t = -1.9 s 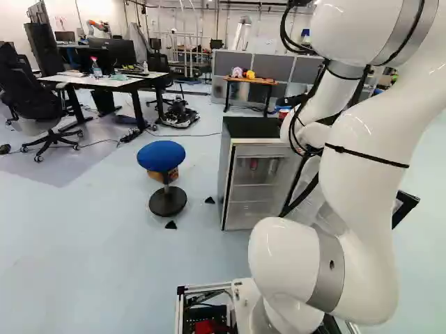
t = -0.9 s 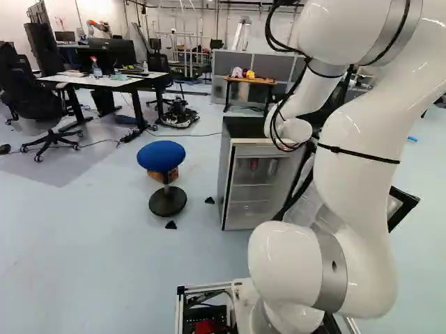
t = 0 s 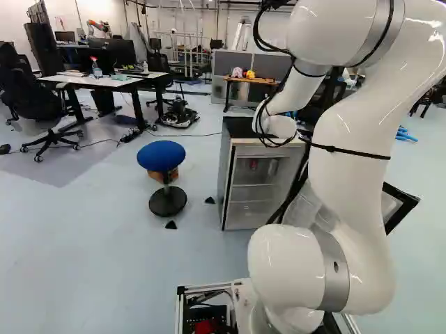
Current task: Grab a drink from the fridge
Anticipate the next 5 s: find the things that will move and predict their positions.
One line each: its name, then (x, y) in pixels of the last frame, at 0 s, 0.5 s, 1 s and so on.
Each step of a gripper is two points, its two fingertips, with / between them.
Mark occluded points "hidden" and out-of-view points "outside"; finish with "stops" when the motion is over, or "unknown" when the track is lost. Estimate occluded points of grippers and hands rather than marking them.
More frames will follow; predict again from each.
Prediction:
robot's right gripper: (262, 118)/(271, 119) (261, 120)/(270, 121) (261, 122)/(269, 123) (261, 123)/(269, 124) (256, 123)/(276, 126) (257, 126)/(282, 130) (263, 125)/(290, 129) (275, 121)/(303, 126) (286, 121)/(315, 127) (296, 121)/(326, 127) (306, 121)/(338, 129)

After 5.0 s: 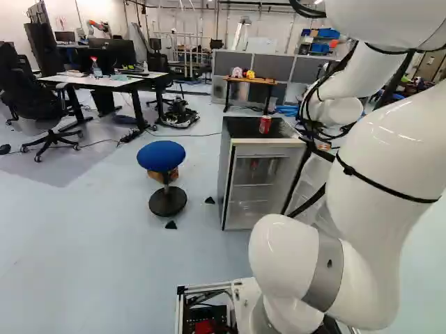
robot's right gripper: (306, 121)/(338, 129) (316, 127)/(348, 136) (325, 134)/(358, 144) (333, 139)/(366, 150) (338, 137)/(371, 147) (337, 137)/(369, 148) (337, 146)/(369, 157) (343, 149)/(375, 162) (347, 155)/(379, 169) (348, 163)/(380, 178) (346, 169)/(377, 184)

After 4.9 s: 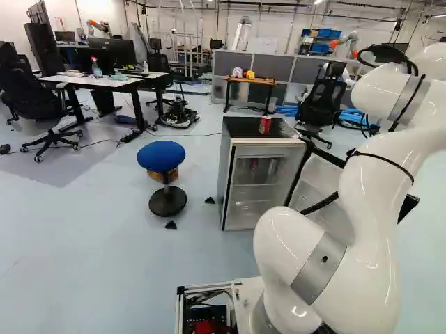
black mini fridge door: (341, 210) (341, 210) (341, 210) (338, 212) (334, 213) (331, 215) (328, 216) (326, 217) (323, 218) (318, 219) (312, 220)
robot's right gripper: (347, 167)/(378, 183) (344, 171)/(375, 186) (342, 171)/(373, 187) (343, 174)/(375, 191) (344, 178)/(377, 196) (345, 184)/(381, 201) (348, 187)/(386, 204) (352, 190)/(392, 205) (352, 194)/(393, 205) (349, 196)/(391, 204) (344, 197)/(385, 200)

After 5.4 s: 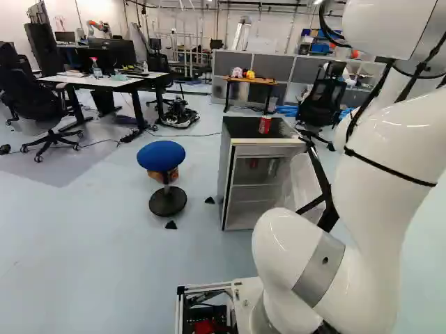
black mini fridge door: (306, 221) (298, 221) (290, 219) (282, 217) (276, 214) (272, 209) (269, 204) (266, 200) (265, 196) (265, 194) (264, 193)
robot's right gripper: (338, 197)/(376, 195) (329, 196)/(363, 188) (317, 191)/(347, 181) (306, 188)/(333, 176) (296, 185)/(322, 172) (285, 181)/(310, 169) (276, 177)/(301, 167) (267, 173)/(293, 165) (259, 170)/(285, 164) (255, 166)/(281, 163) (253, 163)/(280, 163)

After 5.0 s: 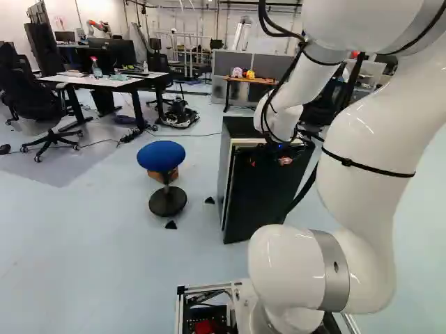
robot's right gripper: (253, 163)/(280, 163) (252, 161)/(279, 162) (252, 161)/(279, 162) (252, 160)/(278, 161) (251, 159)/(277, 160) (250, 157)/(276, 158) (250, 156)/(276, 157) (250, 154)/(276, 155) (251, 159)/(278, 160) (256, 153)/(284, 155) (261, 141)/(289, 142)

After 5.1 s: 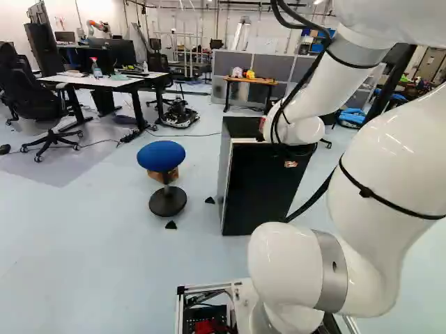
robot's right gripper: (260, 138)/(288, 139) (256, 127)/(283, 125) (252, 122)/(279, 120) (254, 119)/(281, 118) (255, 119)/(282, 118) (254, 122)/(280, 122) (253, 126)/(277, 126) (252, 124)/(275, 124) stops

